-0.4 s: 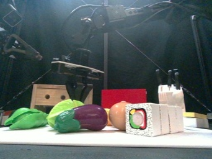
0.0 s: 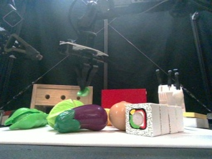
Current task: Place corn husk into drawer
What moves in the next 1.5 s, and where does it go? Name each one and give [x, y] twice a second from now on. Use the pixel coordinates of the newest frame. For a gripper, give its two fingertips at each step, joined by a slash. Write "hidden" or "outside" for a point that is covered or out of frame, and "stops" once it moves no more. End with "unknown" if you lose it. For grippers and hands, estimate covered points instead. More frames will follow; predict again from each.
small green corn husk: [83, 92] [101, 77] [119, 81] [123, 92]
right black gripper: [81, 91]/[83, 91] [99, 75]/[102, 74] [116, 79]/[118, 79] [121, 90]/[123, 89]

